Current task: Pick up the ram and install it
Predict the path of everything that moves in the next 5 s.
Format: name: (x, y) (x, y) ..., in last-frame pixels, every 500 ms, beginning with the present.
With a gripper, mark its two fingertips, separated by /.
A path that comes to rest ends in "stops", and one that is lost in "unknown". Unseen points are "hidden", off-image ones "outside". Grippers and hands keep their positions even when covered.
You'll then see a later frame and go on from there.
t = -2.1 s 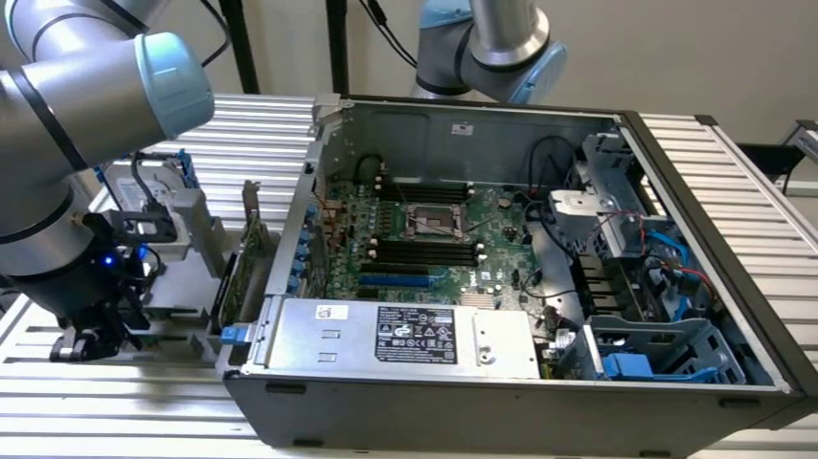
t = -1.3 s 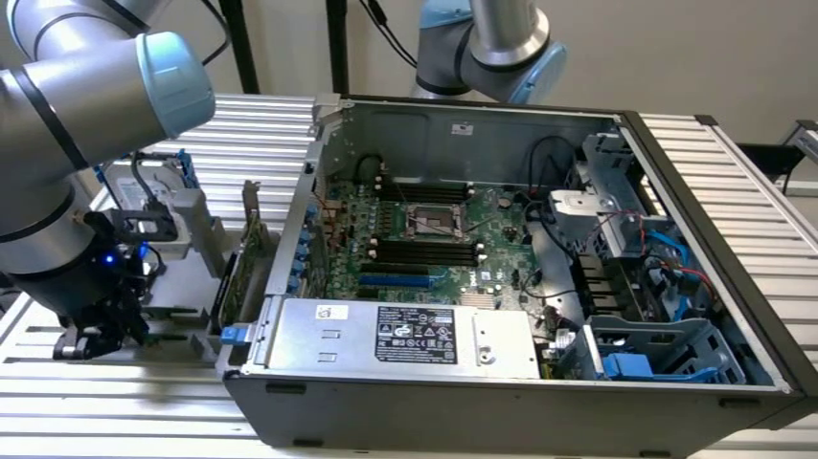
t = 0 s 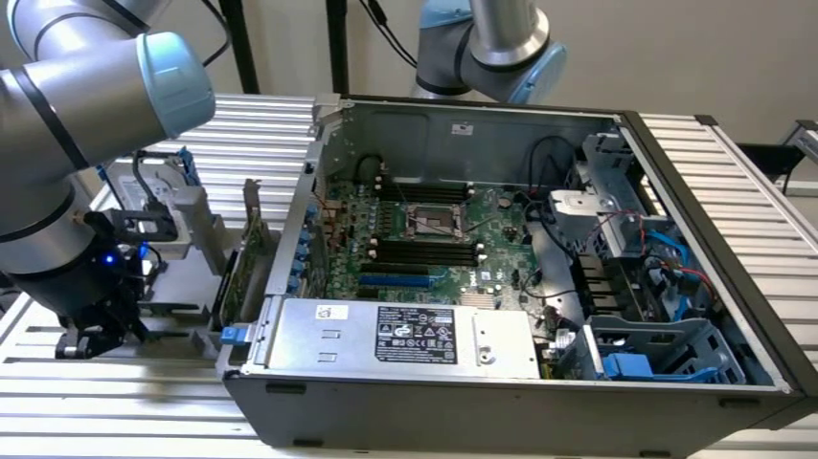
green RAM stick: (132, 333) (131, 334) (130, 335) (130, 335) (130, 335) (127, 334) (122, 330) (115, 324) (111, 313) (107, 301) (104, 289)
gripper: (136, 336)/(135, 339) (136, 338)/(134, 341) (135, 340)/(133, 343) (135, 340)/(133, 343) (134, 340)/(133, 343) (133, 339)/(132, 341) (130, 335)/(129, 338) (126, 330)/(125, 333) (118, 320)/(117, 322) (110, 307)/(108, 310) (105, 293)/(103, 296)

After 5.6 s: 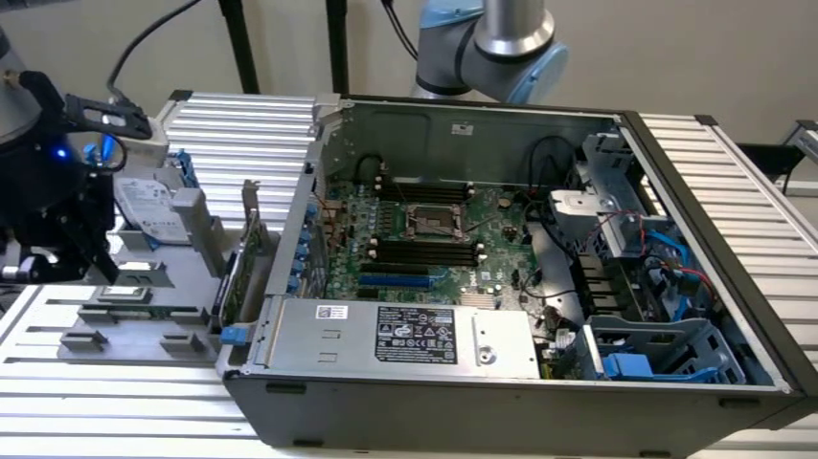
green RAM stick: (100, 274) (105, 264) (112, 253) (121, 241) (132, 231) (145, 223) (159, 214) (178, 207) (199, 200) (222, 195) (247, 193)
gripper: (107, 278)/(106, 281) (111, 266)/(110, 268) (118, 254)/(117, 257) (128, 242)/(126, 245) (140, 232)/(138, 234) (155, 222)/(153, 225) (172, 213)/(171, 216) (192, 205)/(191, 208) (213, 198)/(212, 201) (236, 193)/(234, 196) (260, 191)/(260, 194)

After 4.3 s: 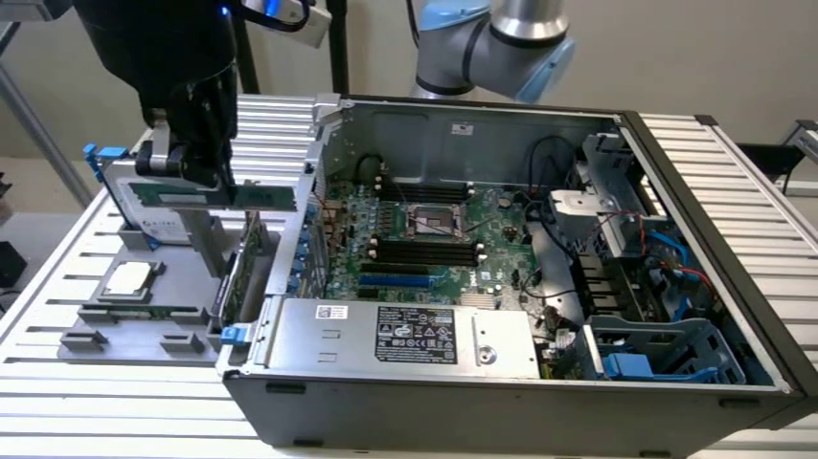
green RAM stick: (212, 196) (237, 194) (263, 193) (291, 193) (317, 192) (342, 190) (367, 187) (375, 179) (383, 171) (389, 165) (395, 159)
gripper: (226, 195)/(225, 198) (250, 192)/(249, 195) (276, 191)/(276, 194) (303, 190)/(302, 193) (329, 190)/(329, 193) (355, 190)/(355, 193) (376, 187)/(376, 190) (387, 181)/(387, 183) (392, 172)/(392, 175) (396, 165)/(396, 168) (402, 159)/(402, 162)

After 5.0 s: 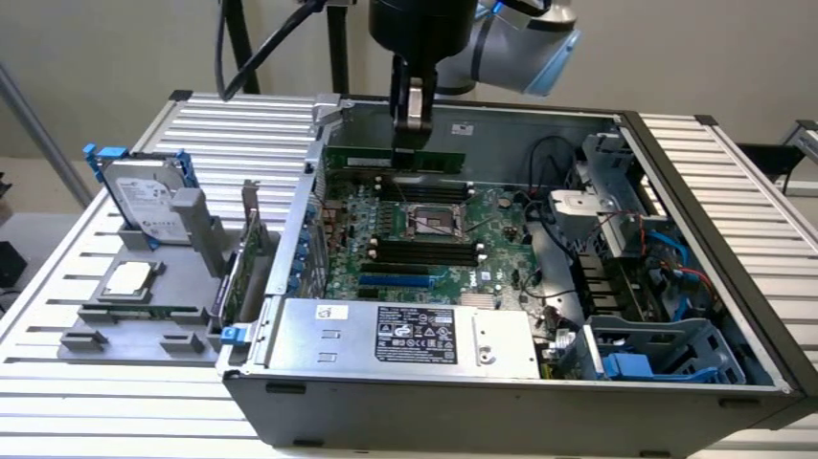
green RAM stick: (395, 159) (413, 159) (425, 160) (432, 162) (435, 164) (436, 164) (436, 164) (436, 164) (435, 165) (431, 168) (428, 170)
gripper: (402, 159)/(402, 162) (418, 158)/(418, 161) (434, 160)/(435, 162) (439, 160)/(439, 163) (441, 162)/(441, 164) (442, 163)/(442, 166) (442, 163)/(442, 166) (442, 163)/(442, 166) (442, 164)/(442, 166) (436, 168)/(437, 170) (434, 169)/(434, 171)

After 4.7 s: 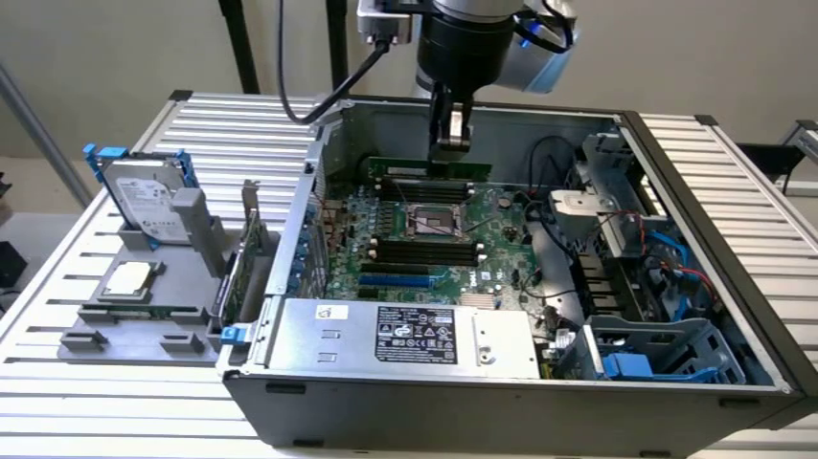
green RAM stick: (429, 170) (428, 170) (427, 172) (428, 177) (429, 184) (430, 190) (432, 196) (433, 203) (433, 211) (433, 220) (432, 227)
gripper: (435, 168)/(435, 171) (433, 169)/(433, 171) (433, 171)/(433, 173) (433, 177)/(434, 178) (433, 183)/(433, 185) (435, 189)/(435, 191) (437, 195)/(437, 197) (437, 202)/(438, 204) (437, 210)/(437, 212) (436, 218)/(437, 220) (436, 225)/(436, 227)

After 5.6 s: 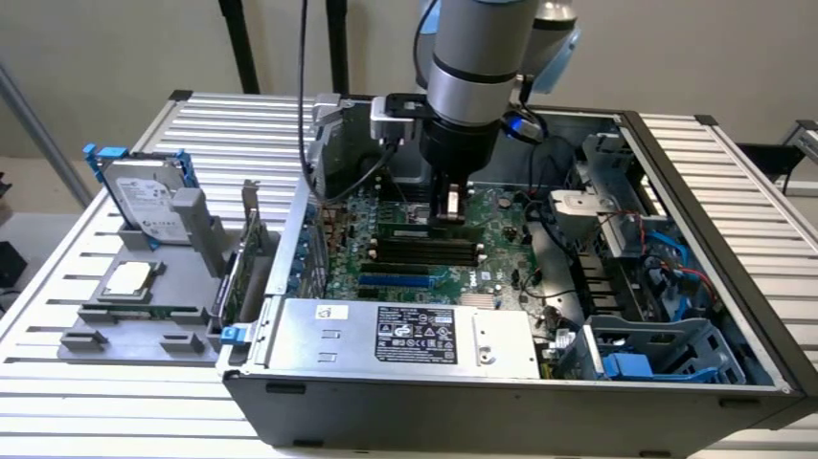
gripper: (435, 231)/(435, 233) (434, 236)/(434, 238) (433, 240)/(433, 242) (433, 244)/(433, 246) stops

